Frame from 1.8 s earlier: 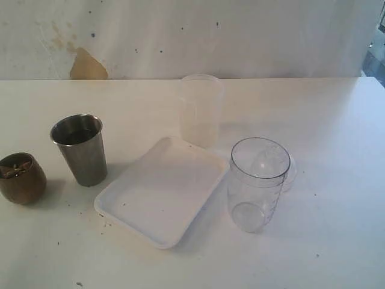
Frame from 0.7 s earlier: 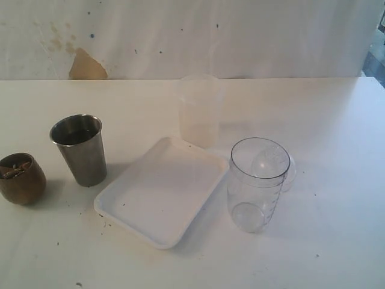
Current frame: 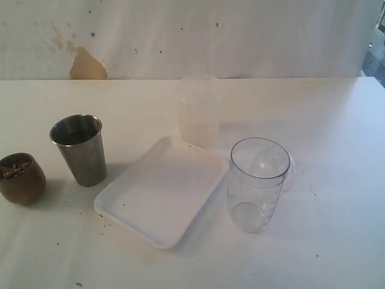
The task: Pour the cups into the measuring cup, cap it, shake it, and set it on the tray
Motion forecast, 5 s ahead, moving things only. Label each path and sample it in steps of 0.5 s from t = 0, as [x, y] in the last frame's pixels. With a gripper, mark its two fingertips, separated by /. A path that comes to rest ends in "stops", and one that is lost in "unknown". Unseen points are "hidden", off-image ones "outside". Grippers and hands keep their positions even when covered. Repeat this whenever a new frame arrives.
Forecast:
brown wooden cup: [22, 179] [22, 179] [22, 178] [22, 178] [14, 132] [58, 69] [161, 64] [221, 98] [222, 102] [224, 106] [228, 106]
robot's left gripper: outside outside/[25, 181] outside/[44, 179] [13, 187]/[49, 182] outside/[20, 135] [44, 58]/[83, 60] [167, 84]/[204, 98] [203, 99]/[238, 124] [202, 103]/[234, 136] [210, 90]/[233, 131] [213, 92]/[229, 136]

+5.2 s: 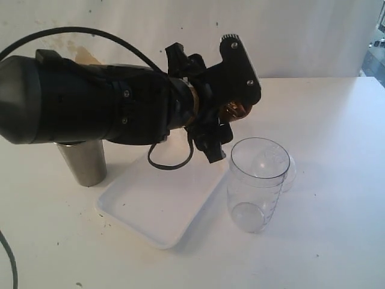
brown wooden cup: [226, 102] [236, 110] [244, 109] [251, 108] [253, 107] [257, 107] [248, 105] [239, 103] [237, 103] [259, 110] [208, 89]
robot's left gripper: [208, 82]/[226, 126] [231, 85]/[236, 135] [248, 87]/[235, 137] [253, 81]/[233, 128] [256, 83]/[230, 125] [261, 82]/[232, 122] [264, 76]/[232, 114] [272, 83]/[232, 115] [252, 81]/[212, 109] [262, 87]/[239, 130] [291, 47]/[291, 108]

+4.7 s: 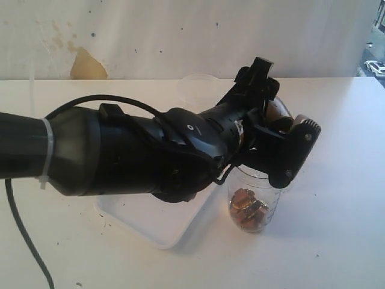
brown wooden cup: [268, 113] [168, 74] [67, 35] [24, 75] [24, 118] [26, 129] [28, 140] stops
robot's left gripper: [267, 88]/[245, 133] [294, 26]/[313, 88] outside/[130, 15] outside/[7, 106] [17, 140]/[49, 139] [12, 142]/[53, 138] [2, 118]/[45, 115] [7, 130]/[50, 127] [32, 143]/[69, 150] [45, 150]/[85, 162] [62, 142]/[98, 155]

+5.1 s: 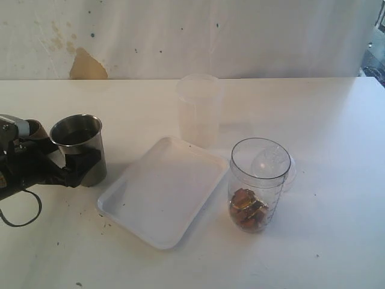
stainless steel cup: [81, 149] [81, 149] [81, 149] [82, 148] [90, 128] [122, 110] [182, 100] [214, 104] [220, 113] [221, 113] [218, 116]
robot's left gripper: [64, 141]/[100, 154] [73, 140]/[106, 154] [75, 137]/[108, 151] [84, 135]/[111, 146] [94, 135]/[116, 146] [119, 89]/[144, 105] [188, 86]/[213, 112] [219, 93]/[244, 125] [221, 97]/[240, 135] [225, 94]/[240, 136] [226, 98]/[239, 141]

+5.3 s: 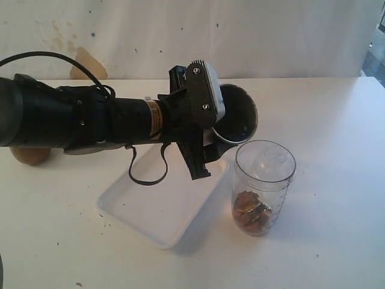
stainless steel cup: [218, 120] [221, 103] [227, 116] [227, 118] [229, 119] [235, 94] [197, 82] [117, 92] [73, 107] [78, 122] [79, 129]
robot's left gripper: [223, 99]/[235, 142] [226, 81]/[237, 125] [237, 90]/[239, 137] [242, 90]/[236, 136] [247, 89]/[236, 134] [238, 71]/[256, 115] [194, 72]/[226, 85] [96, 76]/[128, 86] [72, 106]/[103, 112] [78, 114]/[107, 122] [74, 118]/[109, 125]

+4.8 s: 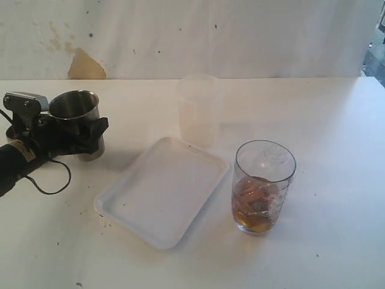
stainless steel cup: [79, 125] [80, 137] stops
robot's left gripper: [78, 115]/[108, 122] [73, 119]/[108, 126] [69, 105]/[106, 113] [51, 61]/[93, 72] [14, 31]/[16, 31] outside stops

